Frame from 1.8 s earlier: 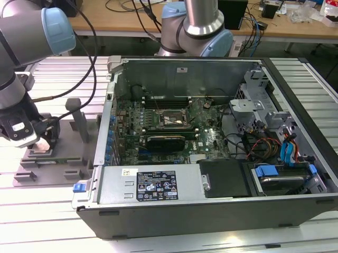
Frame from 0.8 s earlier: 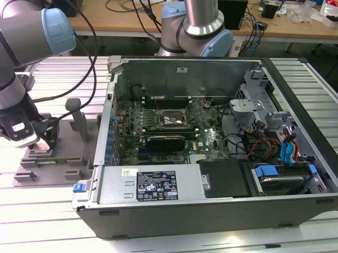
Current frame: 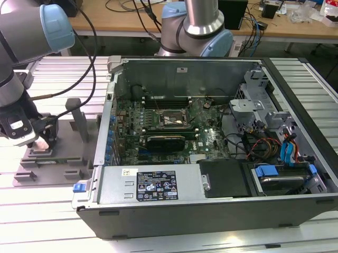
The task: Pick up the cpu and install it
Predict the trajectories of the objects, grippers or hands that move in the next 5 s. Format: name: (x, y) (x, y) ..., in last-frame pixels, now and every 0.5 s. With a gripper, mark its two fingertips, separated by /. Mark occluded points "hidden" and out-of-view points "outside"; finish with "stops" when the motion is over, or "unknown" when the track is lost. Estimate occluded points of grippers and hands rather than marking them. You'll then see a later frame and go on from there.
square silver CPU: (41, 144) (40, 143) (39, 142) (39, 141) (36, 138) (31, 130) (23, 120) (16, 109) (9, 99) (6, 96) (4, 93)
gripper: (54, 146)/(37, 147) (53, 144)/(35, 145) (53, 144)/(35, 145) (53, 144)/(35, 145) (52, 143)/(34, 143) (46, 133)/(27, 134) (39, 122)/(19, 123) (32, 111)/(10, 111) (27, 102)/(4, 103) (25, 99)/(1, 100) (23, 97)/outside

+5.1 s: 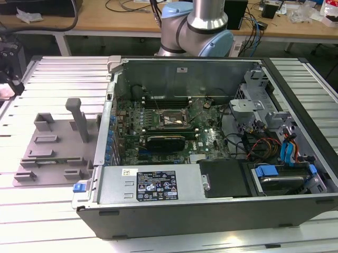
square silver CPU: (4, 92) (3, 90) (2, 89) (2, 87) (5, 87) (8, 86) (11, 86) (16, 86) (24, 86) (31, 86) (37, 85)
gripper: (23, 96)/outside (21, 94)/outside (20, 92)/outside (21, 92)/outside (25, 91)/(1, 92) (24, 90)/(0, 91) (31, 90)/(7, 91) (35, 90)/(11, 91) (42, 90)/(18, 90) (49, 90)/(26, 90) (54, 90)/(30, 90)

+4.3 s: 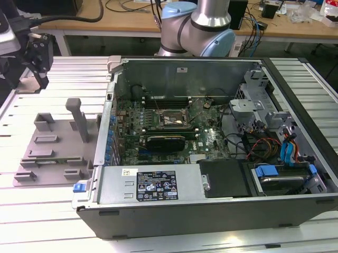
square silver CPU: (29, 86) (34, 86) (40, 85) (44, 85) (48, 85) (53, 85) (59, 85) (67, 85) (70, 85) (74, 85) (78, 85)
gripper: (46, 90)/(22, 90) (52, 90)/(28, 90) (57, 90)/(33, 90) (59, 90)/(36, 90) (64, 90)/(40, 90) (69, 89)/(45, 90) (76, 89)/(53, 90) (84, 89)/(61, 90) (87, 89)/(64, 90) (91, 89)/(68, 90) (93, 89)/(70, 90)

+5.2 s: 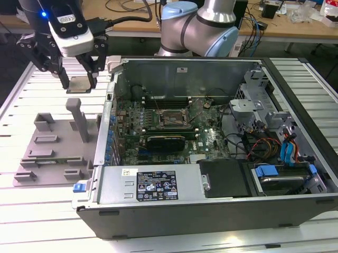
square silver CPU: (79, 85) (86, 85) (93, 85) (99, 85) (106, 85) (112, 85) (120, 84) (129, 84) (147, 84) (161, 84) (172, 84)
gripper: (95, 89)/(72, 89) (101, 89)/(78, 89) (108, 89)/(85, 89) (114, 89)/(92, 89) (121, 88)/(98, 89) (126, 88)/(104, 89) (132, 88)/(110, 89) (143, 88)/(121, 89) (159, 88)/(137, 88) (175, 88)/(153, 88) (184, 87)/(163, 88)

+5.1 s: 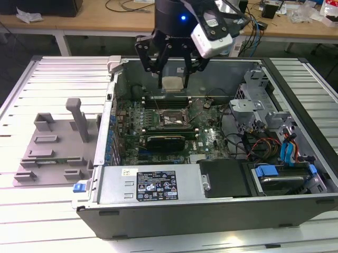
square silver CPU: (172, 84) (175, 86) (176, 88) (176, 90) (176, 89) (175, 89) (175, 89) (174, 90) (173, 92) stops
gripper: (185, 87)/(164, 88) (187, 88)/(166, 88) (186, 92)/(166, 92) (186, 93)/(166, 94) (186, 92)/(165, 93) (185, 91)/(165, 92) (185, 91)/(165, 92) (184, 93)/(164, 94) (182, 96)/(163, 96) stops

